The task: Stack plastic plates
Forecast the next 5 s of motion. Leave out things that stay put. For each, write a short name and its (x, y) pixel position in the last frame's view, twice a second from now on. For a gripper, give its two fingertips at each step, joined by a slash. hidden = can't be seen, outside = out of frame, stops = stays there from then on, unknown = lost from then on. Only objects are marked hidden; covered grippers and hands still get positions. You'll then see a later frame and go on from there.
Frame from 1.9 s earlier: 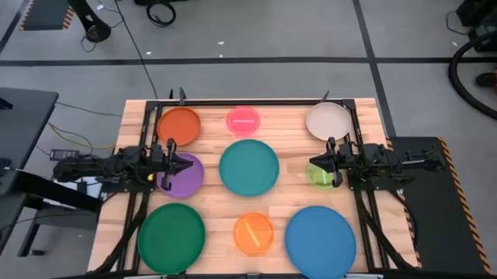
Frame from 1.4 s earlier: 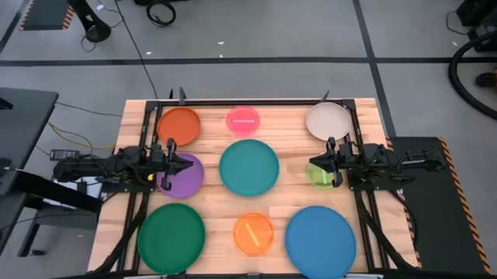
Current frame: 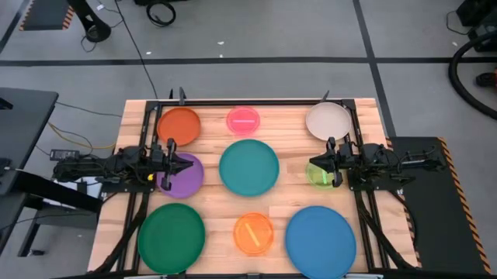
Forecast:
teal plate: (249, 167) (249, 167) (249, 167) (249, 167) (249, 167) (257, 160) (267, 170) (269, 172) (261, 169) (247, 169) (214, 194)
robot's left gripper: (193, 163)/(193, 164) (193, 163)/(193, 164) (193, 163)/(193, 164) (193, 163)/(193, 164) (190, 161)/(190, 162) (230, 181)/(230, 183) (247, 179)/(244, 191) (254, 181)/(250, 191) (250, 188)/(249, 190) (236, 195)/(236, 195) (208, 240)/(208, 240)
robot's right gripper: (309, 160)/(309, 159) (319, 147)/(318, 146) (283, 179)/(282, 176) (274, 193)/(272, 185) (272, 188)/(269, 181) (270, 184)/(270, 182) (281, 193)/(281, 193) (282, 195)/(282, 194) (280, 193)/(279, 192) (279, 203)/(275, 192) (291, 227)/(288, 212)

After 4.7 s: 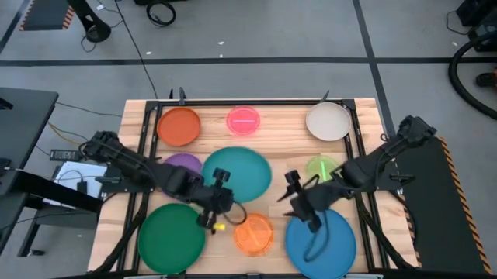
teal plate: (236, 174) (203, 203) (169, 232) (169, 231) (175, 229) stops
robot's left gripper: (228, 205)/(228, 206) (191, 260)/(191, 261) (174, 263)/(174, 264) (180, 259)/(180, 260) (190, 259)/(191, 264) (191, 259)/(193, 271) (190, 256)/(194, 267) (207, 208)/(212, 218) (214, 136)/(220, 145) (193, 128)/(200, 134) (191, 134)/(198, 139)
robot's right gripper: (285, 218)/(279, 204) (292, 225)/(290, 210) (288, 218)/(288, 203) (288, 218)/(288, 204) (284, 224)/(284, 210) (283, 228)/(281, 215) (284, 230)/(282, 217) (287, 234)/(284, 220) (302, 248)/(298, 235) (314, 253)/(311, 241) (313, 252)/(310, 240)

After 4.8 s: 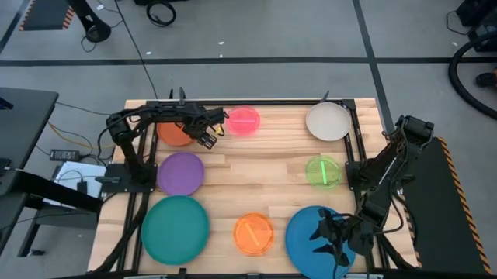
rust-red plate: (178, 126) (175, 126) (173, 132) (177, 162) (178, 170) (179, 172) (179, 174) (178, 174) (177, 174) (179, 173) (187, 174)
robot's left gripper: (193, 134)/(200, 139) (194, 136)/(195, 136) (194, 138)/(195, 138) (201, 166)/(201, 166) (201, 170)/(201, 170) (201, 175)/(202, 175) (199, 175)/(202, 176) (200, 176)/(211, 179) (195, 178)/(203, 180) (200, 180)/(201, 180) (209, 172)/(210, 173)
robot's right gripper: (313, 251)/(310, 240) (315, 253)/(311, 242) (316, 255)/(312, 243) (328, 264)/(321, 253) (356, 277)/(346, 268) outside/(355, 270) outside/(353, 269) (349, 274)/(340, 263) (343, 272)/(334, 261) (341, 270)/(332, 259) (324, 255)/(316, 245)

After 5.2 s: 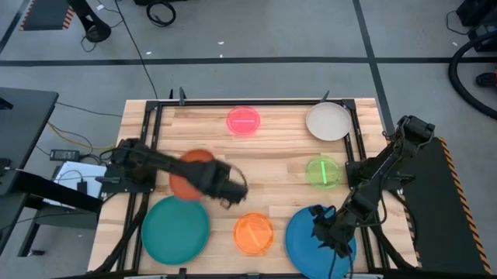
rust-red plate: (192, 175) (172, 216) (175, 226) stops
white plate: (328, 121) (328, 121) (328, 121) (328, 121) (328, 121) (328, 121) (328, 121) (328, 122) (320, 133) (299, 158) (281, 201)
robot's left gripper: (211, 189)/(212, 190) (187, 235)/(188, 236) (193, 241)/(194, 242) (189, 240)/(192, 243) (200, 251)/(203, 255) (227, 262)/(231, 266) (234, 252)/(237, 257) (272, 238)/(273, 244) (232, 219)/(234, 222) (233, 224)/(234, 227) (248, 213)/(247, 221)
robot's right gripper: (319, 248)/(313, 237) (303, 238)/(298, 227) (298, 237)/(294, 226) (302, 242)/(298, 230) (306, 245)/(301, 234) (316, 181)/(318, 171) (315, 144)/(319, 136) (315, 141)/(318, 136) (315, 137)/(315, 137) (295, 167)/(295, 167) (294, 220)/(293, 220)

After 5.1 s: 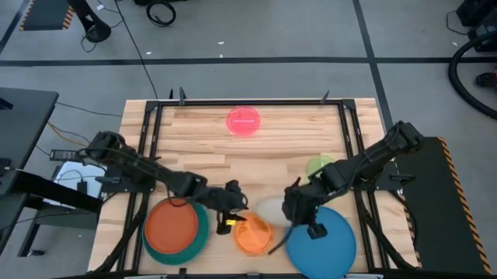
white plate: (278, 211) (273, 209) (267, 208) (263, 206) (240, 210) (196, 223) (165, 231) (172, 227) stops
robot's left gripper: (248, 211)/(246, 221) (256, 207)/(251, 220) (254, 213)/(250, 219) (251, 217)/(251, 218) (231, 219)/(230, 220) (184, 258)/(184, 259) (173, 248)/(173, 249) (181, 246)/(182, 246) (174, 243)/(175, 245) (177, 243)/(179, 248) (178, 245)/(182, 255)
robot's right gripper: (296, 228)/(296, 227) (293, 233)/(292, 232) (283, 226)/(283, 225) (281, 226)/(279, 222) (289, 217)/(284, 206) (277, 204)/(275, 193) (267, 198)/(266, 188) (259, 207)/(259, 197) (256, 239)/(254, 229) (259, 256)/(255, 247) (267, 261)/(263, 252)

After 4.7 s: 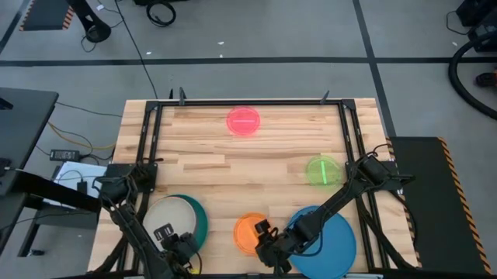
small translucent orange plate: (254, 233) (254, 233) (254, 233) (254, 232) (254, 227) (293, 191) (325, 166) (322, 170) stops
robot's left gripper: (176, 241)/(180, 248) (198, 248)/(200, 258) (235, 270)/outside (233, 259)/(232, 268) (221, 229)/(221, 239) (196, 196)/(198, 204) (221, 199)/(221, 207) (210, 179)/(209, 188) (215, 160)/(215, 167) (209, 161)/(209, 168) (201, 147)/(202, 154)
robot's right gripper: (261, 259)/(257, 250) (267, 258)/(263, 249) (270, 253)/(266, 245) (269, 248)/(267, 244) (265, 243)/(265, 243) (300, 189)/(300, 189) (318, 179)/(318, 179) (307, 182)/(310, 176) (262, 149)/(262, 141) (257, 138)/(254, 131) (254, 132)/(252, 128)

